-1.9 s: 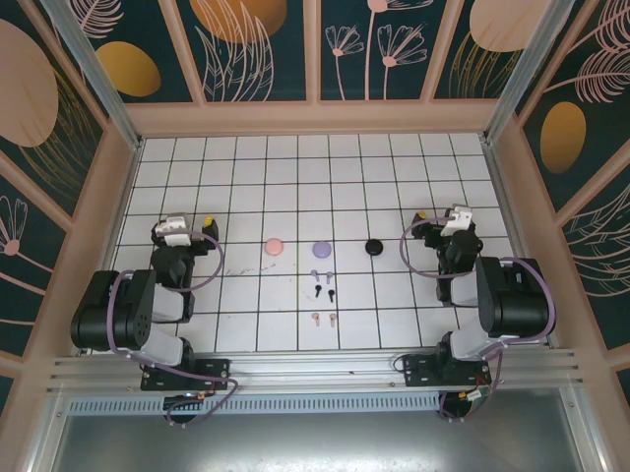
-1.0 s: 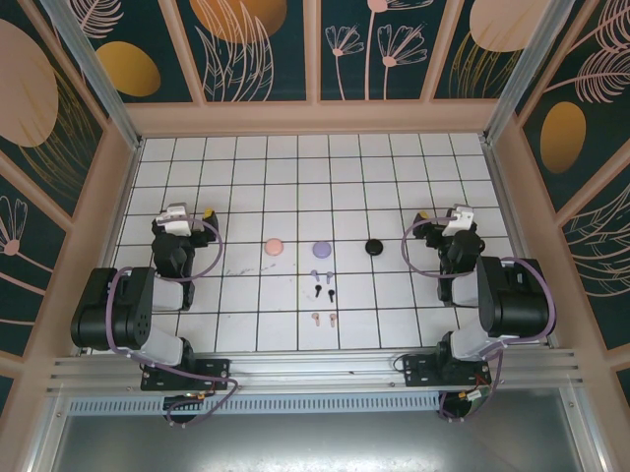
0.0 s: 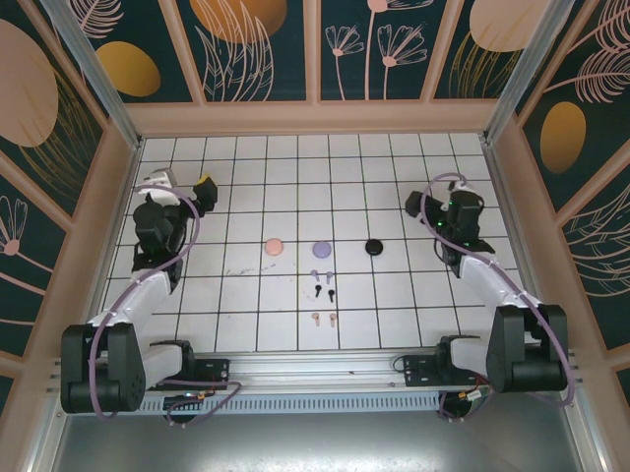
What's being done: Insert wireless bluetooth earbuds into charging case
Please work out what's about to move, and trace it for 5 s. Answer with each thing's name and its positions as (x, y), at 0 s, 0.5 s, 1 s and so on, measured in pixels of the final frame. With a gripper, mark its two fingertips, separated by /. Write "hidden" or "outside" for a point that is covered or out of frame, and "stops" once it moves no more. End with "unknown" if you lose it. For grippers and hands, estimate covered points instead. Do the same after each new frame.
purple charging case: (322, 250) (322, 250) (322, 250) (322, 250) (322, 250) (322, 250) (322, 250) (321, 249) (323, 234) (328, 197) (323, 189)
robot's left gripper: (172, 180)/(204, 174) (187, 187)/(209, 170) (191, 215)/(207, 191) (194, 214)/(213, 190) (201, 212)/(220, 190) (207, 209)/(227, 188) (210, 206)/(231, 185) (213, 204)/(235, 185) (222, 205)/(242, 187) (259, 202)/(278, 188) (285, 203)/(300, 194)
robot's right gripper: (416, 196)/(445, 207) (365, 208)/(396, 212) (319, 225)/(351, 228) (312, 234)/(343, 241) (309, 236)/(334, 244) (309, 241)/(333, 248) (307, 244)/(330, 251) (311, 245)/(329, 250) (313, 238)/(328, 240) (322, 185)/(335, 192) (315, 177)/(326, 186)

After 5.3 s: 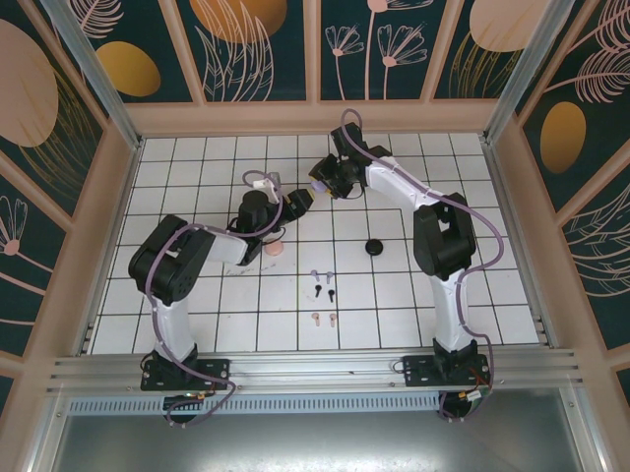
purple charging case: (320, 185) (320, 185) (319, 185) (319, 185) (320, 181) (322, 177) (330, 188) (339, 198) stops
robot's left gripper: (301, 197)/(311, 191) (309, 189)/(318, 184) (313, 188)/(320, 184) (315, 189)/(319, 186) (318, 184)/(320, 183) (319, 182)/(321, 181) (328, 198)/(330, 197) (336, 201)/(338, 201) (337, 201)/(339, 201) (334, 201)/(336, 201) (337, 192)/(338, 193)
robot's right gripper: (314, 177)/(325, 186) (314, 177)/(324, 187) (313, 178)/(324, 187) (312, 178)/(322, 188) (313, 174)/(325, 184) (313, 165)/(333, 184) (352, 179)/(372, 196) (354, 188)/(371, 194) (344, 197)/(359, 200) (344, 200)/(356, 203) (357, 206)/(370, 210)

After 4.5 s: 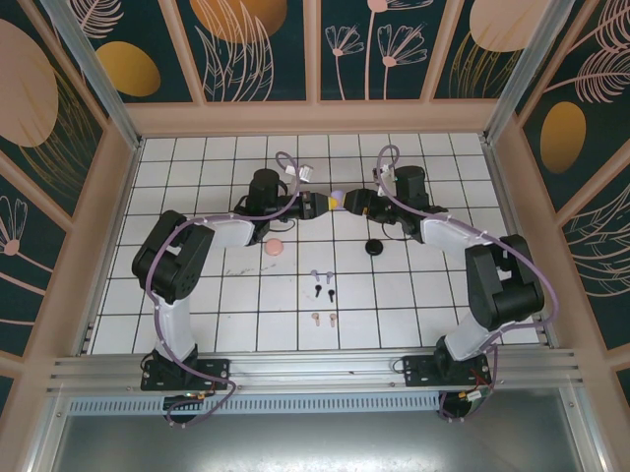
purple charging case: (339, 200) (340, 196) (341, 193) (343, 190) (341, 188) (340, 187) (340, 188) (342, 190) stops
robot's left gripper: (334, 201)/(336, 201) (337, 192)/(338, 192) (339, 190)/(340, 191) (339, 191)/(340, 192) (338, 191)/(339, 191) (338, 190)/(339, 190) (337, 190)/(339, 190) (338, 190)/(339, 191) (337, 191)/(343, 191) (320, 196)/(333, 197) (303, 180)/(323, 185)
robot's right gripper: (344, 200)/(357, 203) (357, 205)/(370, 209) (353, 199)/(362, 200) (351, 191)/(359, 192) (348, 188)/(354, 189) (347, 188)/(348, 188) (347, 188)/(348, 188) (347, 190)/(347, 190) (347, 192)/(347, 192) (352, 193)/(352, 193) (356, 181)/(356, 181)

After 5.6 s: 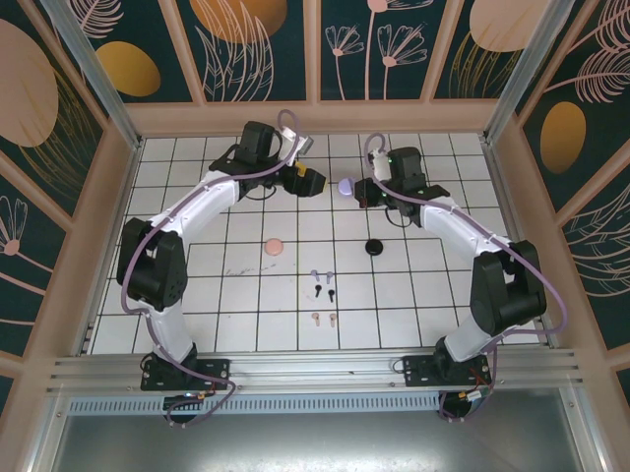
purple charging case: (348, 188) (342, 190) (336, 193) (330, 196) (328, 197) (327, 198) (321, 192) (311, 183) (300, 175) (263, 169) (239, 159)
robot's left gripper: (307, 170)/(326, 181) (315, 187)/(328, 196) (320, 193)/(328, 200) (323, 197)/(329, 203) (324, 200)/(326, 202) (324, 200)/(326, 202) (326, 198)/(328, 200) (321, 207)/(324, 209) (297, 176)/(301, 178) (261, 170)/(266, 172) (240, 161)/(246, 162)
robot's right gripper: (356, 187)/(356, 187) (342, 189)/(342, 189) (340, 194)/(340, 194) (337, 192)/(337, 192) (335, 194)/(335, 194) (335, 193)/(335, 193) (335, 191)/(335, 191) (335, 184)/(349, 176) (338, 220)/(354, 218) (319, 259)/(335, 256) (308, 265)/(323, 261)

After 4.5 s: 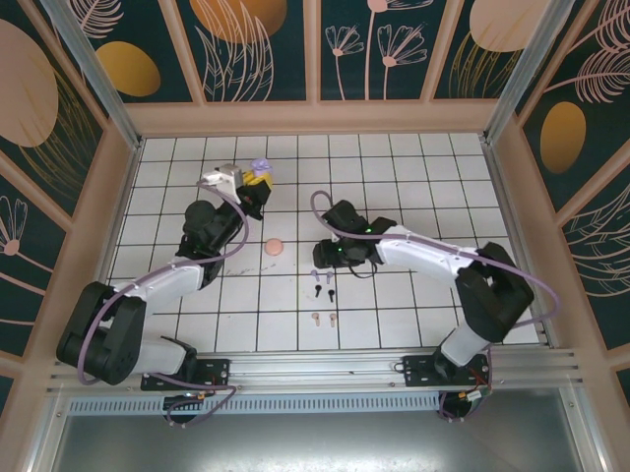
purple charging case: (261, 168) (239, 159) (241, 159) (242, 159) (244, 160) (246, 160) (254, 166) (270, 173) (290, 170) (303, 168) (305, 169)
purple earbud: (315, 274) (315, 274) (315, 274) (315, 274) hidden hidden hidden hidden hidden (307, 156) (305, 161)
robot's left gripper: (261, 171)/(266, 172) (240, 162)/(246, 162) (241, 162)/(246, 163) (244, 162)/(249, 163) (246, 163)/(252, 165) (248, 164)/(253, 165) (250, 167)/(255, 169) (269, 178)/(274, 181) (287, 172)/(291, 177) (303, 170)/(308, 175) (306, 172)/(311, 176)
robot's right gripper: (319, 258)/(335, 256) (308, 265)/(323, 261) (307, 272)/(320, 267) (306, 271)/(318, 268) (308, 272)/(317, 268) (310, 272)/(315, 270) (313, 249)/(318, 247) (322, 176)/(326, 176) (317, 136)/(322, 134) (311, 146)/(315, 144) (309, 154)/(313, 152)

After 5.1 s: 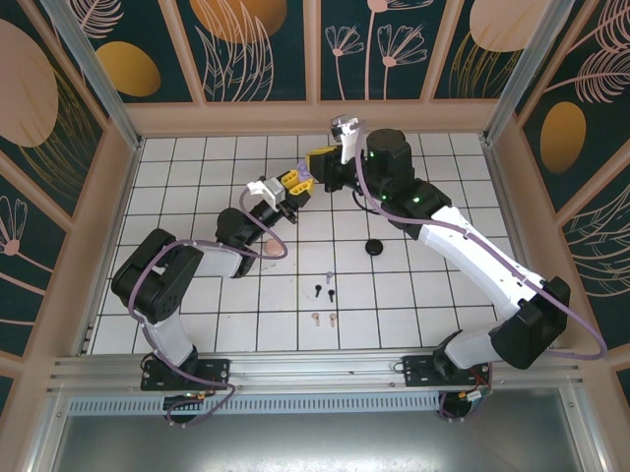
purple charging case: (305, 169) (305, 169) (304, 169) (304, 169) (303, 168) (301, 169) (293, 177) (286, 182) stops
purple earbud: (304, 161) (303, 163) (301, 164) hidden hidden hidden (293, 175) (285, 180) stops
robot's left gripper: (307, 172)/(311, 177) (307, 172)/(312, 177) (307, 171)/(311, 176) (306, 170)/(311, 175) (306, 170)/(311, 175) (304, 172)/(309, 177) (293, 178)/(297, 183) (285, 185)/(290, 190) stops
robot's right gripper: (309, 154)/(313, 151) (305, 157)/(309, 155) (304, 159)/(307, 157) (303, 163)/(306, 161) (296, 170)/(308, 162) (308, 151)/(334, 141) (334, 193)/(358, 196) (324, 254)/(344, 257) (324, 269)/(338, 271) (322, 272)/(334, 273) (323, 272)/(333, 272)

